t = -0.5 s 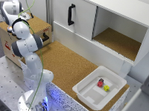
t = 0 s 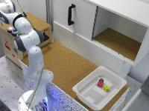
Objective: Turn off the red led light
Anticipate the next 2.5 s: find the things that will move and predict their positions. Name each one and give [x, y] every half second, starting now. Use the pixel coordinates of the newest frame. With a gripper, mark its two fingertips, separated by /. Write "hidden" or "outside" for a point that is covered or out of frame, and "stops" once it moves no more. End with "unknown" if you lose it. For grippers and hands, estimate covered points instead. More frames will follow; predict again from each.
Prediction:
gripper: [11, 21]/[3, 24] [11, 20]/[3, 22] [9, 21]/[5, 22] [8, 23]/[8, 23] [9, 23]/[9, 23] [10, 18]/[10, 18]

